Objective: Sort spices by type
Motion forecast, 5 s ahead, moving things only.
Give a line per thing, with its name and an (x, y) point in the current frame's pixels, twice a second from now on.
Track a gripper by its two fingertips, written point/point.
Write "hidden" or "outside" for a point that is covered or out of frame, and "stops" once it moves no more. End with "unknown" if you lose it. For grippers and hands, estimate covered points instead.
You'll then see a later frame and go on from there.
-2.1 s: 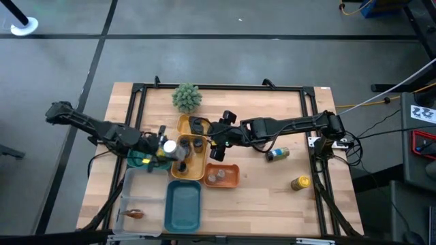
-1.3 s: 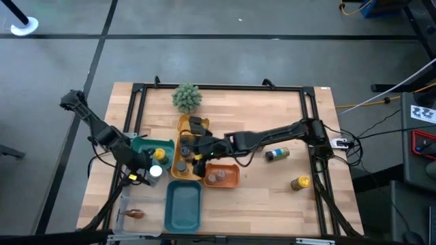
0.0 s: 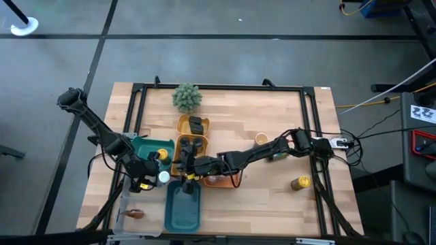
robot's left gripper: (161, 177)/(157, 185) (162, 178)/(158, 185) (162, 177)/(158, 185) (163, 177)/(159, 185) (163, 175)/(159, 185) (163, 175)/(158, 185) (161, 175)/(156, 184) (159, 178)/(154, 187) (157, 176)/(152, 185) (154, 174)/(149, 184) (162, 163)/(157, 174)
robot's right gripper: (170, 175)/(172, 163) (169, 178)/(171, 165) (168, 178)/(171, 166) (168, 178)/(170, 166) (168, 178)/(170, 166) (168, 178)/(170, 166) (169, 179)/(171, 167) (169, 179)/(171, 167) (172, 177)/(173, 164) (187, 168)/(189, 155) (209, 160)/(211, 147)

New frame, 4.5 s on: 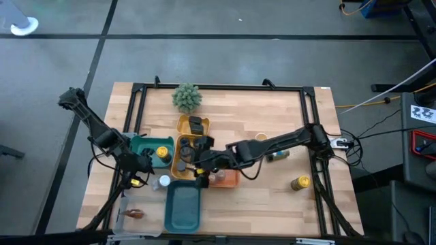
robot's left gripper: (154, 174)/(149, 184) (162, 163)/(157, 174) (165, 158)/(161, 169) (167, 152)/(165, 163) (169, 148)/(167, 159) stops
robot's right gripper: (187, 168)/(189, 155) (209, 160)/(211, 147) (236, 148)/(240, 135) (262, 147)/(270, 138) (273, 156)/(279, 147) (278, 158)/(281, 148) (276, 158)/(278, 148) (272, 159)/(274, 149) (267, 162)/(269, 152) (264, 162)/(266, 156) (260, 164)/(262, 158)

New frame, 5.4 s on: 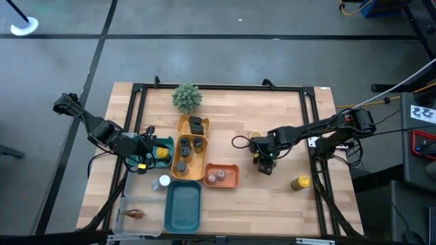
black-capped herb jar with blue label: hidden hidden hidden hidden hidden (204, 143) (202, 144) (202, 144) (202, 145) (200, 148) (197, 153)
robot's left gripper: (169, 148)/(167, 159) (170, 149)/(168, 160) (171, 149)/(169, 160) (176, 146)/(175, 158) (194, 138)/(195, 150) (203, 136)/(204, 148) (204, 136)/(204, 147) (204, 137)/(204, 147) (204, 137)/(204, 147) (199, 145)/(199, 155) (194, 152)/(194, 161)
robot's right gripper: (262, 164)/(264, 158) (256, 169)/(257, 163) (252, 169)/(253, 163) (237, 154)/(239, 147) (219, 146)/(220, 138) (208, 147)/(209, 139) (204, 149)/(204, 141) (204, 150)/(205, 140) (204, 151)/(206, 137) (213, 148)/(214, 133) (213, 148)/(215, 133)

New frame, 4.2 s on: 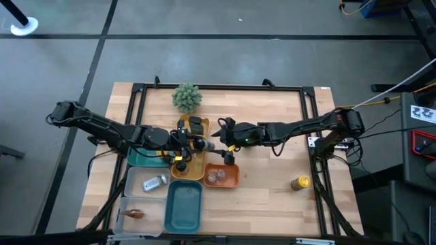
black-capped herb jar with blue label: (202, 145) (199, 150) (195, 155) (191, 160) (194, 161) stops
robot's left gripper: (202, 139)/(203, 149) (196, 149)/(196, 158) (194, 152)/(194, 162) (196, 154)/(195, 164) (196, 153)/(195, 165) (195, 153)/(194, 164) (194, 149)/(193, 161) (189, 145)/(188, 157) stops
robot's right gripper: (210, 151)/(211, 136) (213, 148)/(215, 134) (213, 147)/(215, 133) (213, 147)/(215, 133) (213, 147)/(215, 133) (214, 147)/(216, 133) (230, 145)/(235, 132) (248, 141)/(254, 129) (262, 145)/(270, 135) (278, 172)/(287, 163) (292, 179)/(304, 173)

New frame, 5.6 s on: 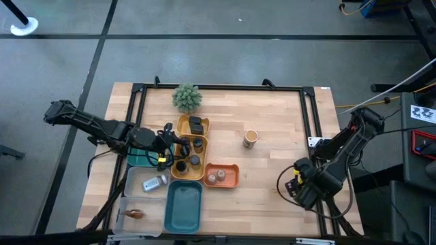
yellow-capped spice jar: (300, 183) (300, 183) (300, 183) (299, 183) (296, 184) (292, 186) (291, 186) (276, 187) (253, 176) (233, 163) (227, 159)
robot's left gripper: (187, 144)/(186, 156) (187, 144)/(186, 156) (187, 144)/(186, 157) (187, 144)/(186, 156) (187, 144)/(186, 157) (187, 144)/(186, 156) (187, 144)/(186, 157) (187, 144)/(186, 156) (196, 149)/(194, 161) (209, 151)/(208, 164) (216, 148)/(215, 159)
robot's right gripper: (296, 184)/(309, 179) (296, 184)/(309, 178) (296, 181)/(309, 176) (295, 180)/(308, 175) (294, 181)/(306, 176) (294, 191)/(306, 185) (289, 193)/(300, 187) (277, 191)/(286, 187) (249, 178)/(256, 172) (233, 165)/(239, 158) (226, 161)/(230, 153)

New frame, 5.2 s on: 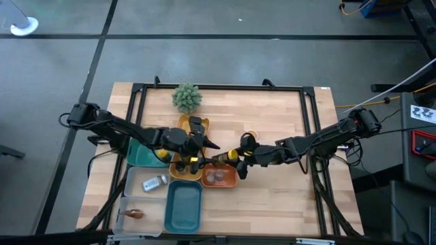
yellow-capped spice jar: (225, 158) (225, 157) (221, 156) (207, 151) (179, 140) (162, 138) (163, 145) (164, 148) stops
robot's left gripper: (220, 149)/(218, 161) (228, 153)/(226, 164) (229, 154)/(228, 163) (212, 147)/(210, 156) (176, 136)/(177, 144) (163, 137)/(165, 143) (167, 145)/(168, 152) (169, 146)/(169, 154) stops
robot's right gripper: (225, 160)/(229, 152) (224, 160)/(227, 152) (224, 161)/(228, 152) (225, 160)/(228, 150) (225, 156)/(229, 145) (225, 156)/(229, 145) (218, 154)/(224, 143) (188, 151)/(192, 139) (172, 150)/(177, 138) (170, 150)/(174, 138) (172, 147)/(175, 141)

